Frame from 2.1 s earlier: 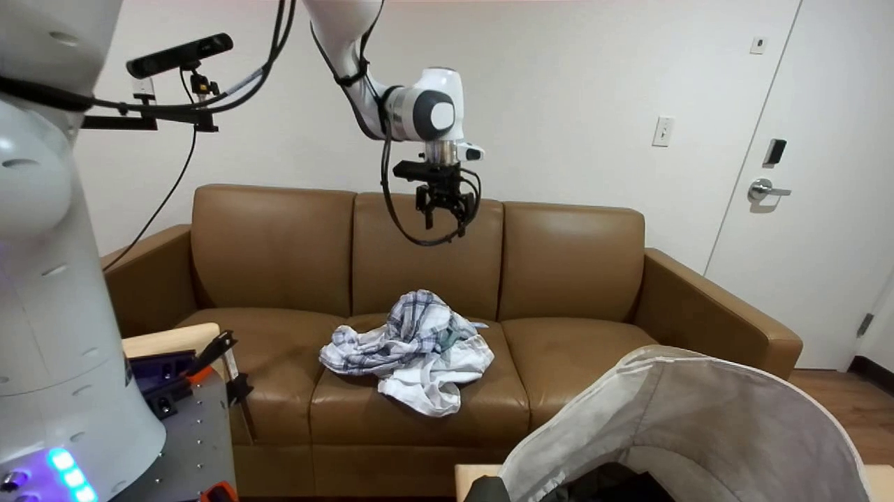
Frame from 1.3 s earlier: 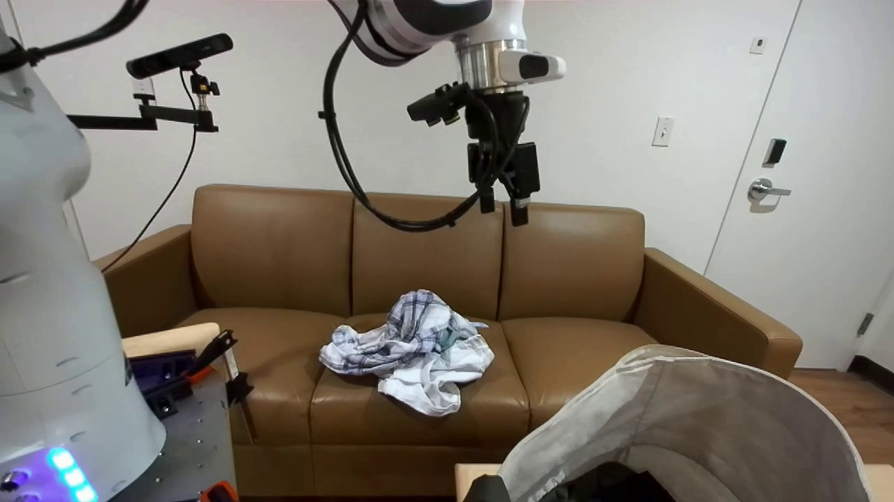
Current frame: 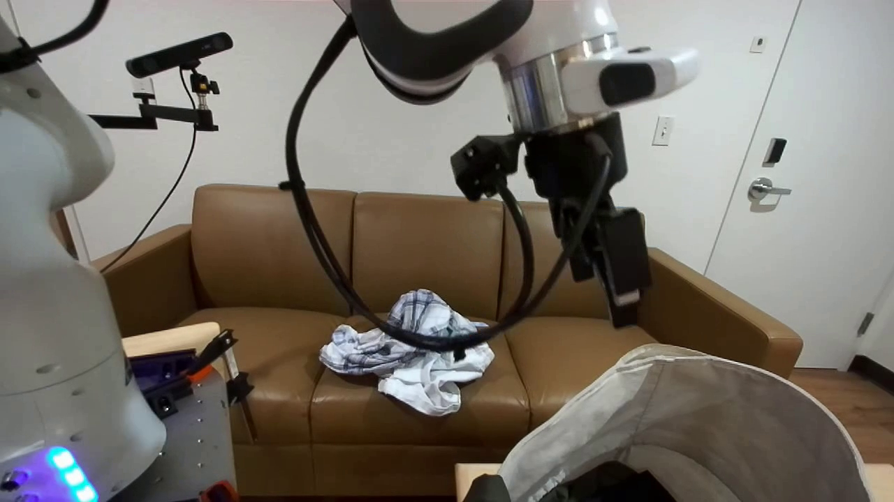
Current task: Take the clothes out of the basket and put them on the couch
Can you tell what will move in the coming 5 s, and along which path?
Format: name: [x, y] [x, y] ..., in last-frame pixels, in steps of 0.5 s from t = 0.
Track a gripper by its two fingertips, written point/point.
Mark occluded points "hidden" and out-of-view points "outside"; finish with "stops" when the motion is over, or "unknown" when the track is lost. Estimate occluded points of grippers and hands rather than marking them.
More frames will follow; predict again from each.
gripper: [622, 322]/[585, 281] outside/[602, 413] outside/[605, 467] outside/[599, 472] outside outside outside outside outside outside outside

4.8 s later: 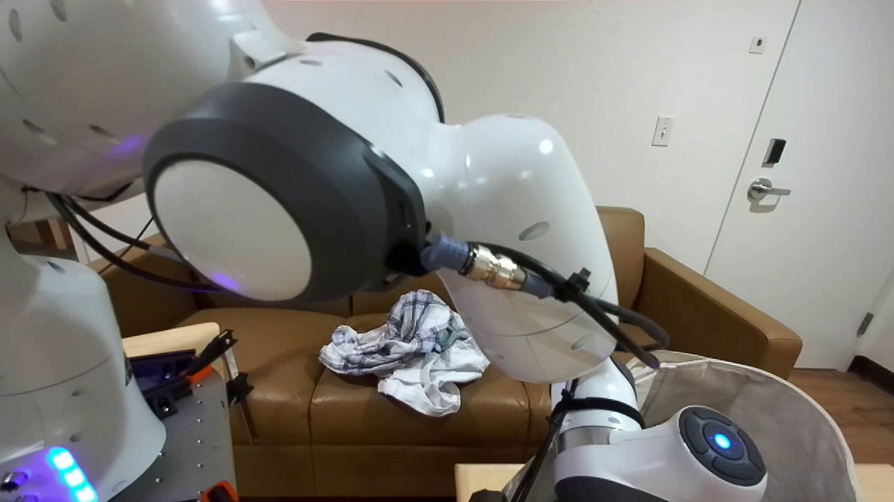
gripper: outside outside outside outside outside [708, 453]/[701, 449] [646, 484]/[641, 478] outside outside outside outside

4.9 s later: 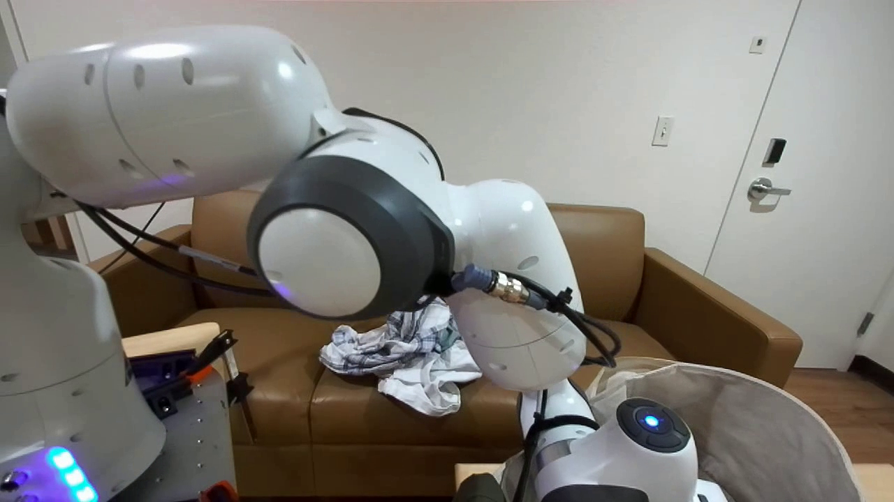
navy blue cloth: hidden hidden hidden hidden hidden [645, 469] [683, 419] [649, 315] [594, 212] [494, 174] [490, 229]
gripper: outside outside outside outside [664, 434]/[659, 430] [657, 434]/[652, 430] [706, 319]/[700, 316] [649, 169]/[644, 169] [582, 56]/[578, 57] [514, 81]/[511, 82] [501, 111]/[498, 111]

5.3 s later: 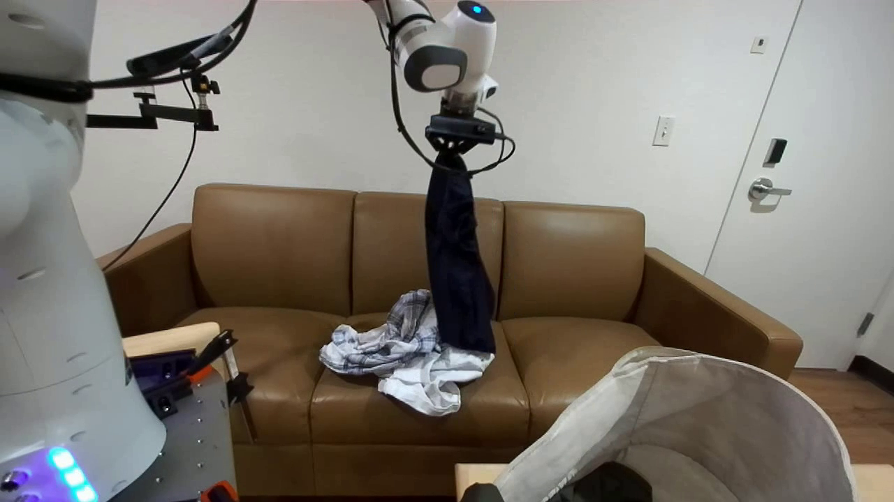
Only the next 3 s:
navy blue cloth: [458, 265] [419, 278] [420, 287] [412, 303] [411, 312] [395, 321] [395, 321]
gripper: [449, 162]/[446, 162] [405, 207]/[403, 206] [409, 225]/[406, 224] [379, 267]/[377, 266] [392, 279]/[379, 275] [428, 250]/[402, 241] [462, 213]/[433, 205]

